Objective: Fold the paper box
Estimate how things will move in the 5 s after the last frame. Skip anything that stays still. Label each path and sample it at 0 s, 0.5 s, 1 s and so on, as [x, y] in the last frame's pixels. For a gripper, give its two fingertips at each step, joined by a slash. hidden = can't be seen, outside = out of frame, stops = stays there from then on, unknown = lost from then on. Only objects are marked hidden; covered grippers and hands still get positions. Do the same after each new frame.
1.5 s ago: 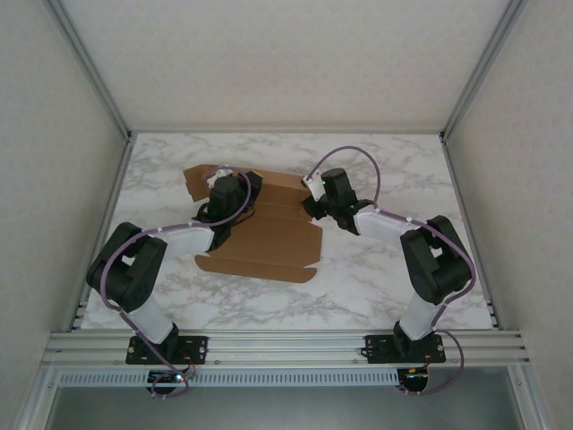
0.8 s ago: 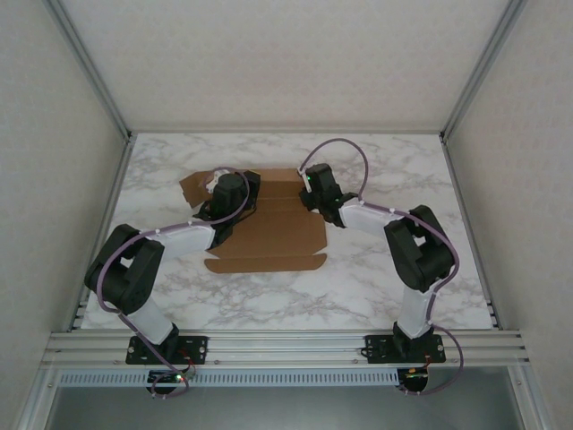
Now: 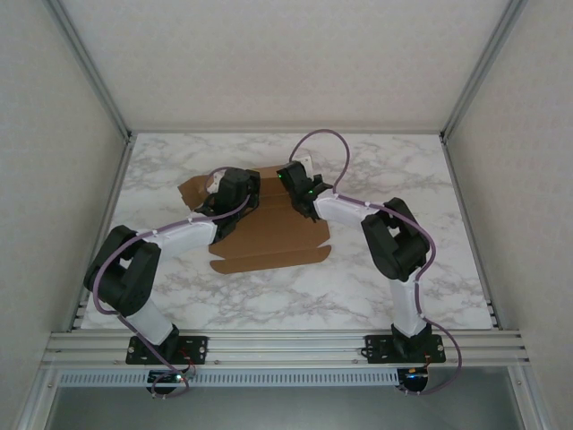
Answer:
robot's right gripper: [311, 182]/[312, 181] [311, 184]/[314, 184] [314, 198]/[335, 192] [311, 196]/[326, 190] [305, 199]/[320, 190] [307, 189]/[313, 186] [306, 179]/[308, 179] [301, 182]/[312, 179] [300, 202]/[323, 192] [306, 162]/[321, 160] [306, 173]/[318, 173]

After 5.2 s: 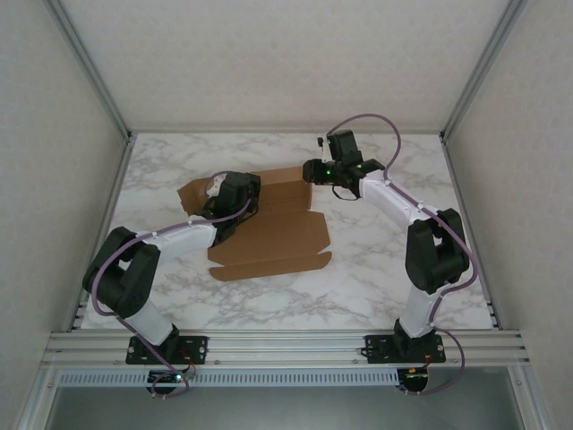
brown cardboard box: [261, 223] [261, 223] [261, 223] [261, 223] [261, 223] [265, 222] [276, 219] [287, 217] [294, 223] [296, 233] [296, 239]
robot's left gripper: [256, 183]/[256, 179] [255, 189]/[257, 179] [249, 197]/[258, 178] [231, 205]/[249, 195] [200, 179]/[220, 168] [219, 189]/[234, 180] [245, 184]/[252, 178] [258, 175]/[260, 172] [262, 188]/[264, 185] [267, 190]/[268, 187] [268, 200]/[271, 196]
robot's right gripper: [307, 172]/[317, 173] [308, 177]/[325, 179] [316, 171]/[339, 174] [314, 174]/[336, 177] [307, 180]/[328, 184] [310, 179]/[330, 184] [326, 177]/[345, 184] [338, 176]/[358, 184] [355, 168]/[376, 177] [355, 172]/[376, 181] [350, 177]/[371, 186]

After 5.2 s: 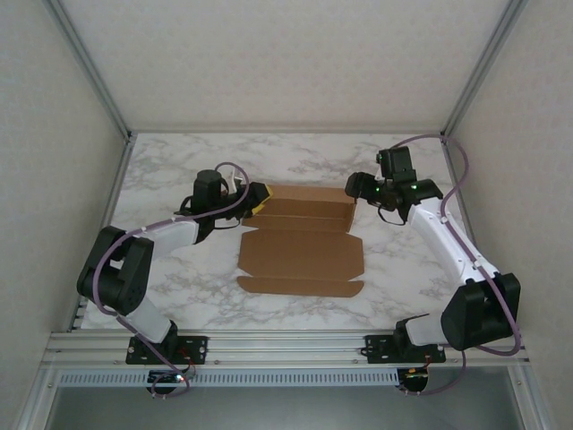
robot's left gripper: [266, 201]/[272, 193] [247, 198]/[258, 191] [230, 213]/[235, 210] [229, 224]/[234, 220] [230, 217]/[236, 212] [231, 217]/[237, 211] [233, 214]/[240, 207] [242, 212]/[251, 205] [253, 207]/[260, 201] [266, 218]/[273, 213] [251, 207]/[262, 200]
robot's right gripper: [352, 187]/[374, 195] [353, 183]/[376, 191] [340, 190]/[359, 197] [338, 194]/[354, 200] [349, 189]/[367, 196] [350, 208]/[364, 213] [350, 205]/[362, 209] stops

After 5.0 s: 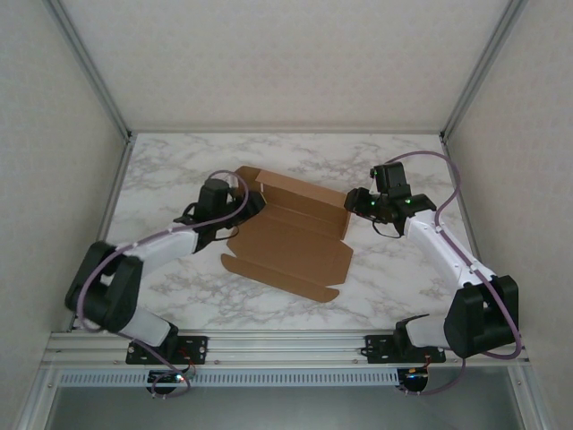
robot's left gripper: [251, 207]/[262, 200] [194, 144]/[205, 134] [230, 172]/[239, 164] [229, 201]/[238, 191] [195, 194]/[212, 189] [215, 205]/[229, 206] [229, 210]/[243, 213] [231, 206]/[247, 210] [237, 201]/[251, 206] [227, 189]/[243, 195] [198, 196]/[210, 196]
robot's right gripper: [349, 203]/[361, 207] [348, 203]/[360, 208] [344, 200]/[355, 204] [339, 191]/[350, 196] stops

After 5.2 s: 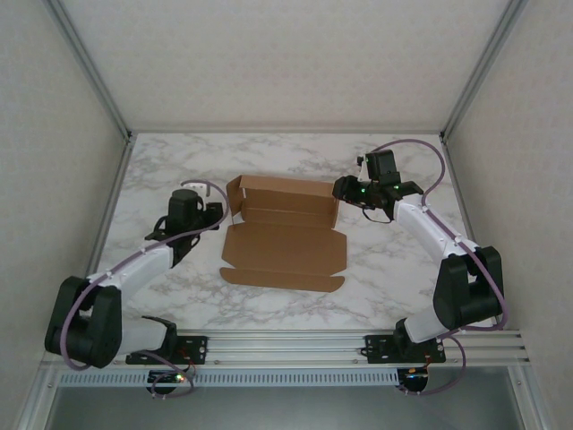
brown cardboard box: [284, 233] [285, 233] [283, 230] [282, 228] [279, 224] [275, 218] [272, 212] stops
robot's left gripper: [206, 205]/[217, 205] [226, 198]/[238, 201] [234, 196]/[247, 201] [238, 192]/[250, 198] [242, 186]/[248, 189] [236, 175]/[247, 180] [232, 165]/[246, 172] [235, 165]/[247, 171] [235, 165]/[247, 171] [241, 168]/[252, 173] [250, 176]/[261, 182]
robot's right gripper: [336, 191]/[347, 195] [336, 191]/[347, 195] [335, 191]/[346, 195] [335, 191]/[345, 194] [333, 190]/[344, 193] [331, 189]/[341, 193] [328, 189]/[338, 191] [326, 189]/[344, 194] [302, 167]/[329, 165] [280, 169]/[302, 160] [275, 157]/[296, 153]

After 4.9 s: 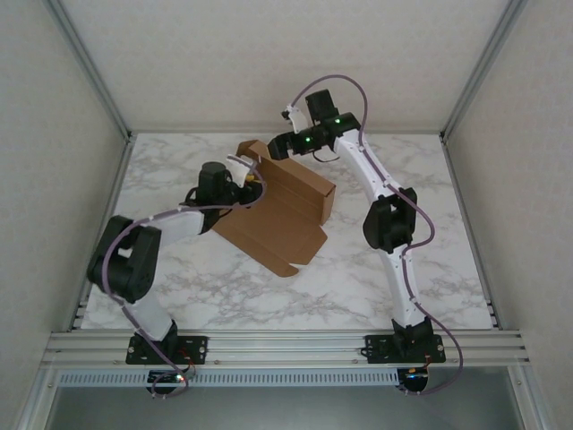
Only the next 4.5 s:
brown cardboard box: [272, 208] [272, 208] [274, 210] [284, 223] [295, 236] [295, 236] [295, 236] [298, 236] [307, 237] [312, 236]
robot's left gripper: [253, 177]/[264, 183] [216, 109]/[231, 110] [234, 137]/[244, 133] [244, 165]/[251, 160] [232, 172]/[243, 169] [209, 174]/[224, 172] [202, 168]/[216, 165] [201, 168]/[215, 164] [199, 175]/[214, 172] [221, 202]/[238, 205]
robot's right gripper: [271, 153]/[290, 148] [321, 147]/[341, 150] [332, 186]/[353, 200] [325, 186]/[346, 201] [339, 175]/[361, 188] [358, 192]/[382, 201] [342, 222]/[365, 217] [347, 207]/[357, 204] [352, 195]/[358, 193] [353, 192]/[359, 191]

